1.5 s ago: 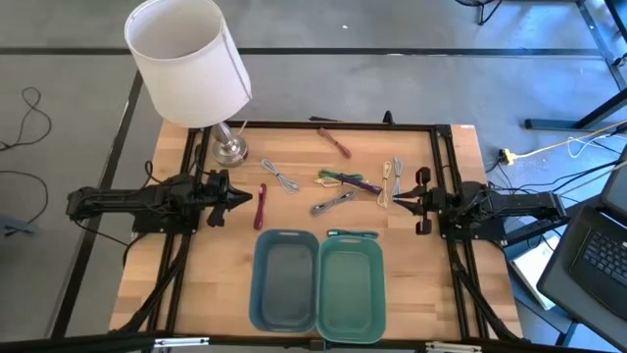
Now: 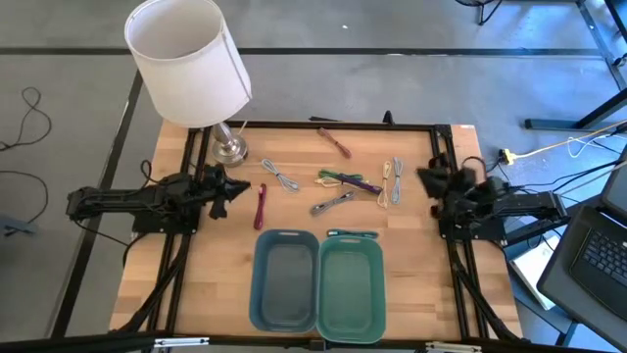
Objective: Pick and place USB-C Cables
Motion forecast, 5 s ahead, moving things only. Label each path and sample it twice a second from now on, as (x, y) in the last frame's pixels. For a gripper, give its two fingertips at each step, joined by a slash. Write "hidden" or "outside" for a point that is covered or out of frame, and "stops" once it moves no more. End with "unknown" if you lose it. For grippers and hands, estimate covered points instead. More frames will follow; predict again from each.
magenta coiled cable: (260, 206) (260, 206) (260, 206) (260, 206) (260, 206) (260, 206) (262, 206) (262, 205) (249, 211) (235, 204) (238, 203)
robot's left gripper: (251, 182)/(251, 183) (251, 187)/(251, 187) (262, 201)/(262, 202) (266, 207)/(267, 207) (261, 207)/(267, 210) (256, 205)/(263, 207) (260, 206)/(267, 209) (260, 206)/(261, 206) (253, 212)/(253, 212) (234, 196)/(234, 196) (227, 212)/(227, 212)
robot's right gripper: (420, 170)/(420, 167) (440, 150)/(439, 147) (448, 140)/(449, 138) (437, 145)/(438, 142) stops

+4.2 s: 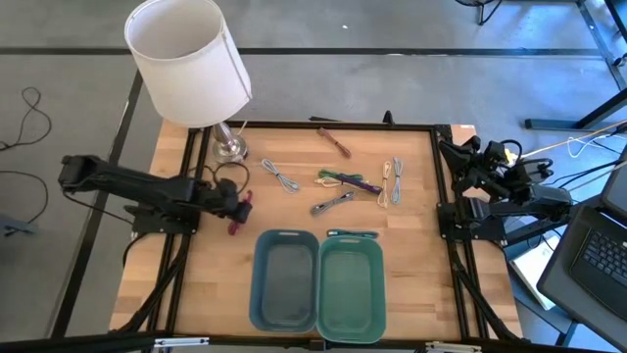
magenta coiled cable: (240, 213) (231, 198) (242, 207) (252, 215) (266, 214) (284, 196) (302, 178) (305, 176) (309, 181) (333, 196) (356, 212)
robot's left gripper: (241, 211)/(241, 211) (234, 199)/(234, 199) (228, 214)/(228, 214) (235, 225)/(235, 225) (278, 210)/(278, 211) (303, 185)/(303, 185) (306, 176)/(306, 176) (305, 176)/(305, 176) (305, 179)/(304, 179) (305, 179)/(304, 180) (294, 176)/(290, 186)
robot's right gripper: (439, 144)/(439, 142) (439, 144)/(439, 142) (438, 144)/(439, 142) (437, 145)/(438, 143) (439, 151)/(439, 148) (414, 165)/(413, 162) (367, 173)/(366, 170) (323, 177)/(323, 172) (306, 179)/(307, 162) (303, 170)/(303, 168) (350, 176)/(350, 174)

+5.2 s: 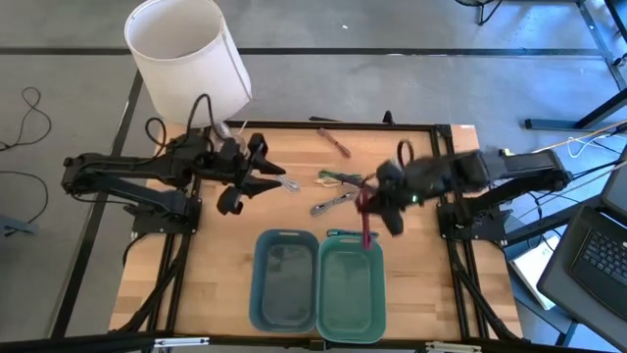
magenta coiled cable: (365, 218) (357, 274) (355, 292) (351, 288) stops
robot's left gripper: (284, 172)/(280, 182) (278, 174)/(275, 183) (278, 172)/(275, 180) (276, 179)/(272, 187) (275, 180)/(271, 188) (275, 181)/(271, 189) (275, 182)/(271, 189) (274, 186)/(269, 193) (272, 193)/(267, 200) stops
robot's right gripper: (357, 212)/(357, 210) (350, 262)/(351, 261) (347, 284)/(348, 283) (340, 277)/(342, 276) (345, 276)/(350, 272) (338, 270)/(346, 261) (347, 229)/(353, 221) (344, 201)/(346, 194) (362, 194)/(364, 188) (366, 199)/(368, 194) (369, 192)/(371, 187)

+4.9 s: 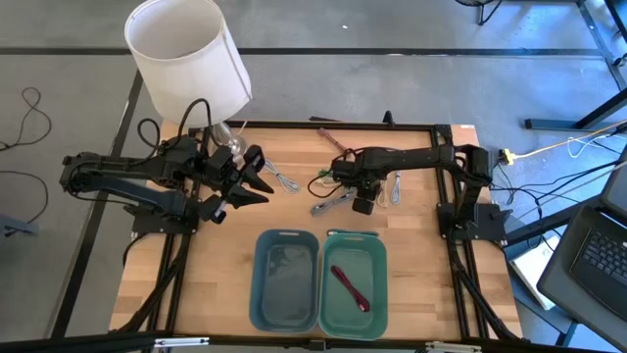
dark purple coiled cable: hidden hidden (359, 182) (357, 210) (357, 253) (352, 274) (351, 278) (354, 277) stops
robot's right gripper: (368, 194)/(370, 188) (375, 197)/(377, 192) (376, 192)/(376, 191) (373, 219)/(373, 219) (371, 280)/(371, 280) (366, 295)/(366, 295) (364, 296)/(365, 296) (357, 299)/(363, 293) (350, 256)/(355, 247) (351, 201)/(352, 192) (341, 208)/(340, 195)

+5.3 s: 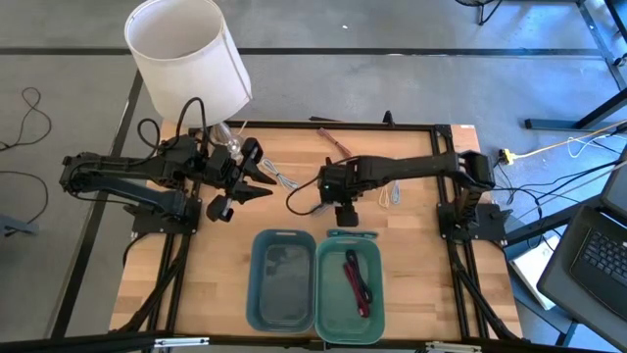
gray coiled cable: (332, 203) (332, 203) (333, 201) (340, 196) (347, 203) (355, 259) (353, 289) (347, 296) (341, 296) stops
robot's left gripper: (275, 184)/(271, 192) (275, 184)/(271, 192) (275, 184)/(271, 192) (275, 185)/(272, 192) (275, 185)/(272, 192) (275, 186)/(271, 194) (275, 184)/(272, 192) (275, 184)/(272, 192) (275, 184)/(271, 192) (273, 183)/(270, 192) (279, 160)/(277, 167)
robot's right gripper: (337, 211)/(336, 197) (335, 210)/(335, 198) (334, 205)/(334, 193) (336, 206)/(336, 202) (349, 194)/(350, 193) (352, 262)/(353, 261) (348, 290)/(349, 289) (343, 295)/(351, 292) (325, 245)/(332, 237) (364, 179)/(368, 173) (382, 206)/(383, 202)

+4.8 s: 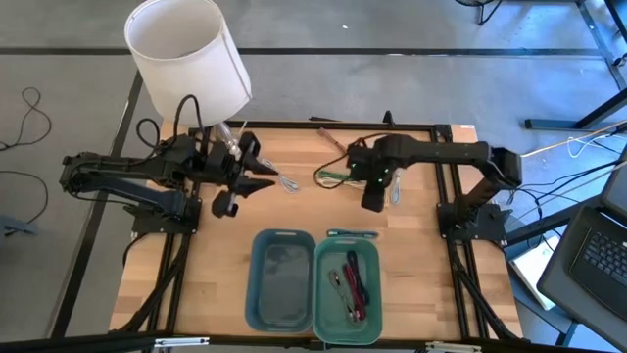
teal coiled cable: (352, 233) (352, 233) (352, 233) (352, 233) (352, 233) (352, 233) (352, 232) (353, 230) (358, 215) (351, 203) (345, 237)
robot's left gripper: (277, 173)/(274, 181) (278, 148)/(278, 155) (278, 146)/(278, 152) (278, 146)/(278, 152) (278, 146)/(278, 152) (278, 146)/(278, 152) (273, 144)/(273, 151) (271, 148)/(271, 155) (274, 160)/(272, 168) (294, 186)/(292, 194) (283, 190)/(281, 199)
robot's right gripper: (372, 196)/(373, 191) (390, 221)/(389, 218) (380, 233)/(378, 227) (374, 233)/(371, 221) (373, 234)/(371, 223) (375, 239)/(374, 227) (372, 237)/(372, 228) (377, 234)/(377, 233) (379, 215)/(379, 214) (376, 216)/(376, 215) (359, 273)/(360, 273)

